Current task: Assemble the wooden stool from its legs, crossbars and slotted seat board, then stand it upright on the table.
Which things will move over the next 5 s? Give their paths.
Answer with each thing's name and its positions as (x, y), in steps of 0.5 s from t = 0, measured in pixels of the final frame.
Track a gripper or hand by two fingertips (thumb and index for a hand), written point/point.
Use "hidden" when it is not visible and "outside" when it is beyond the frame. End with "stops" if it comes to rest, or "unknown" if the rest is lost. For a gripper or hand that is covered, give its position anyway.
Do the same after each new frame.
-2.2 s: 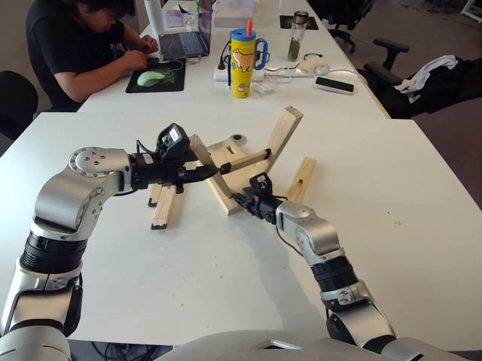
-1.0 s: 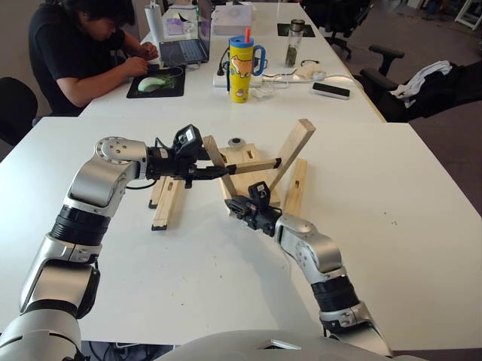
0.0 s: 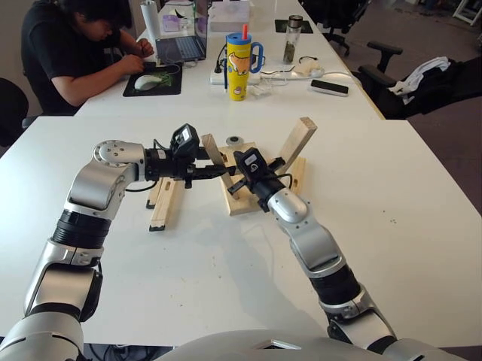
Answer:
wooden stool seat with two legs and crossbar attached: (256, 167) (258, 167) (260, 168) (259, 167) (256, 167) (254, 166) (255, 167) (256, 167) (256, 164) (250, 163) (244, 162)
left gripper: (220, 153)/(228, 170) (222, 152)/(229, 169) (224, 150)/(231, 167) (208, 108)/(216, 120) (181, 37)/(191, 42) (242, 99)/(248, 102) (237, 96)/(243, 99) (213, 91)/(219, 94) (137, 90)/(143, 91) (155, 121)/(161, 121) (173, 152)/(179, 152)
right gripper: (233, 153)/(238, 151) (241, 170)/(245, 168) (248, 187)/(252, 184) (249, 194)/(254, 191) (247, 195)/(251, 192) (246, 195)/(250, 192) (243, 196)/(248, 193) (241, 196)/(246, 193) (240, 195)/(244, 193) (234, 195)/(238, 193) (228, 195)/(232, 193)
hand on the left: (142, 61)/(144, 68) (141, 60)/(144, 67) (140, 59)/(143, 66) outside outside (130, 58)/(133, 65) (133, 60)/(135, 67) (135, 61)/(138, 67) (134, 56)/(137, 62) stops
hand on the right: (142, 49)/(146, 54) (143, 48)/(146, 53) (143, 47)/(147, 52) outside outside (132, 46)/(136, 50) (136, 48)/(140, 52) (138, 48)/(142, 53) (136, 43)/(140, 48) stops

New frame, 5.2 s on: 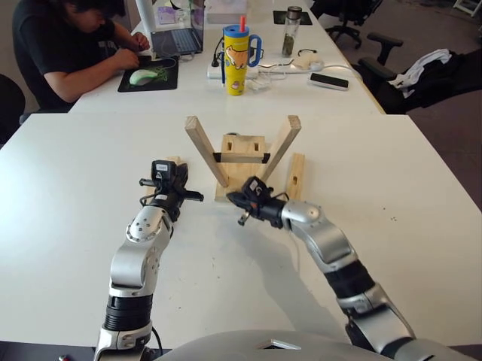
wooden stool seat with two legs and crossbar attached: (242, 161) (242, 161) (242, 161) (242, 161) (234, 152) (224, 157) (205, 163) (196, 167) stops
slotted wooden leg with black tip: (163, 194) hidden (163, 194) (163, 194) (163, 194) (162, 194) (159, 194) (155, 194) stops
left gripper: (181, 164)/(186, 164) (186, 138)/(191, 139) (165, 136)/(169, 136) (136, 99)/(141, 99) (185, 152)/(190, 153) (184, 180)/(188, 182) (195, 221)/(198, 225) (197, 219)/(200, 222) (200, 220)/(203, 223) (203, 222)/(206, 226) (185, 217)/(188, 220)
right gripper: (226, 196)/(230, 193) (286, 176)/(291, 174) (313, 147)/(317, 145) (354, 103)/(359, 102) (275, 141)/(280, 139) (266, 138)/(270, 135) (224, 139)/(227, 135) (214, 156)/(216, 152) (247, 162)/(251, 159) (247, 159)/(251, 156) (194, 164)/(197, 160)

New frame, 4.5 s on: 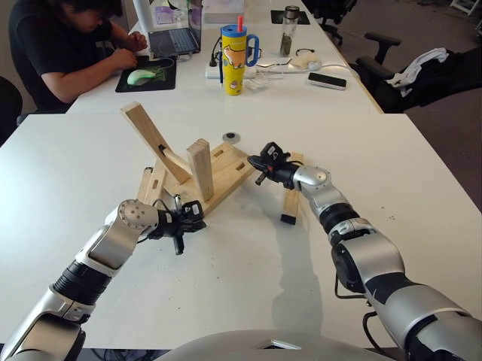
wooden stool seat with two legs and crossbar attached: (196, 167) (193, 168) (196, 171) (200, 176) (201, 177) (202, 179) (210, 177) (242, 162) (246, 160) (252, 157) (252, 157)
left gripper: (203, 222)/(206, 226) (185, 217)/(188, 220) (188, 211)/(191, 215) (169, 197)/(172, 202) (142, 180)/(145, 183) (170, 225)/(173, 228) (193, 213)/(196, 217) (212, 180)/(214, 185) (208, 193)/(211, 198) (215, 211)/(217, 214) (165, 154)/(175, 159)
right gripper: (247, 159)/(251, 156) (194, 164)/(197, 160) (183, 169)/(186, 165) (202, 174)/(205, 171) (253, 179)/(257, 176) (262, 193)/(266, 190) (253, 212)/(256, 209) (242, 216)/(246, 212) (242, 214)/(245, 210) (252, 184)/(255, 181) (277, 169)/(285, 166)

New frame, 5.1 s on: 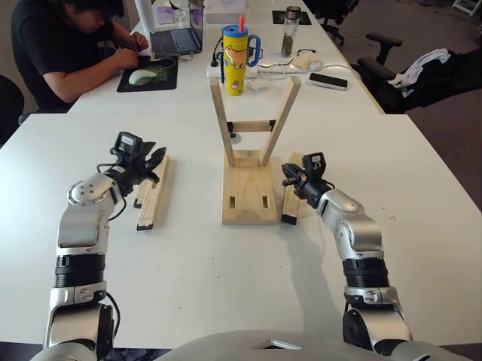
short wooden crossbar with black ends: (142, 188) (142, 188) (143, 188) (141, 179) (133, 156) (200, 143) (238, 160) (243, 164) (245, 169) (259, 176) (282, 174)
left gripper: (155, 142)/(166, 147) (114, 173)/(134, 174) (127, 187)/(144, 189) (131, 187)/(146, 189) (122, 167)/(137, 168) (184, 155)/(196, 162) (220, 169)/(229, 179) (227, 169)/(236, 180) (226, 170)/(235, 181) (217, 160)/(231, 171) (209, 151)/(228, 164)
right gripper: (282, 165)/(291, 163) (288, 164)/(301, 162) (287, 163)/(301, 161) (285, 163)/(300, 161) (282, 161)/(297, 160) (264, 145)/(272, 144) (262, 135)/(271, 134) (256, 139)/(264, 136) (257, 144)/(264, 142) (271, 152)/(279, 149) (296, 154)/(304, 152)

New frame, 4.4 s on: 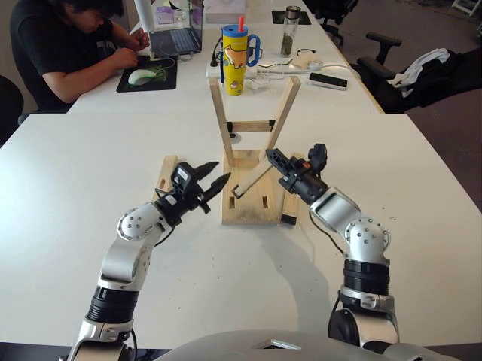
short wooden crossbar with black ends: (255, 176) (277, 174) (300, 172) (314, 171) (311, 168) (310, 170) (308, 169) (305, 168) (304, 167) stops
left gripper: (219, 162)/(231, 173) (211, 153)/(229, 165) (202, 144)/(226, 158) (197, 139)/(224, 153) (194, 139)/(222, 150) (192, 140)/(221, 151) (194, 141)/(223, 151) (195, 141)/(223, 152) (196, 142)/(224, 152) (197, 142)/(226, 153) (200, 143)/(228, 154)
right gripper: (266, 151)/(273, 149) (291, 153)/(299, 152) (317, 156)/(325, 154) (332, 156)/(340, 155) (321, 149)/(330, 144) (315, 147)/(323, 144) (310, 149)/(318, 148) (307, 148)/(315, 146) (306, 143)/(314, 140) (310, 126)/(323, 124) (317, 95)/(323, 94)

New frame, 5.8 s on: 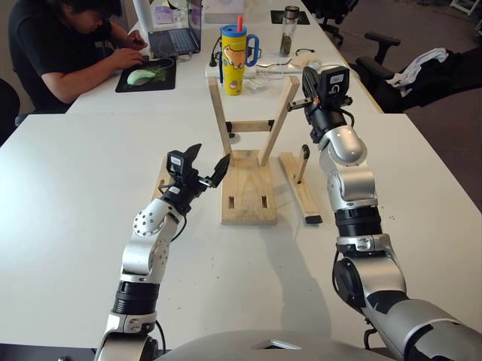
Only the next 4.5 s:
short wooden crossbar with black ends: (303, 164) (304, 164) (304, 164) (304, 164) (304, 164) (304, 164) (304, 164) (304, 164) (302, 164) (334, 144)
slotted wooden leg with black tip: (300, 188) (300, 188) (300, 188) (300, 188) (300, 188) (302, 189) (301, 188) (300, 188) (298, 188) (320, 164)
right gripper: (305, 68)/(310, 67) (307, 111)/(312, 111) (333, 52)/(338, 52) (321, 57)/(327, 57) (306, 103)/(311, 102) (279, 101)/(283, 99) (286, 154)/(302, 150) (294, 194)/(317, 188) (293, 196)/(312, 190) (314, 177)/(334, 174)

